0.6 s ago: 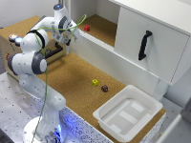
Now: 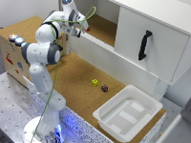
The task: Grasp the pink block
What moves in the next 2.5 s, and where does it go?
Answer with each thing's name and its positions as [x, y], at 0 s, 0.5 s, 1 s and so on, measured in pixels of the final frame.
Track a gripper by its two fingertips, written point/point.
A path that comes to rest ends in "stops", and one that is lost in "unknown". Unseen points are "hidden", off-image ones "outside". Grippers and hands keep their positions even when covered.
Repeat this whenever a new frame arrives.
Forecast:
gripper: [83, 30]/[75, 26] [87, 26]/[79, 23] [87, 27]/[80, 24] [89, 26]/[82, 23] [88, 26]/[85, 24] [86, 24]/[83, 23]

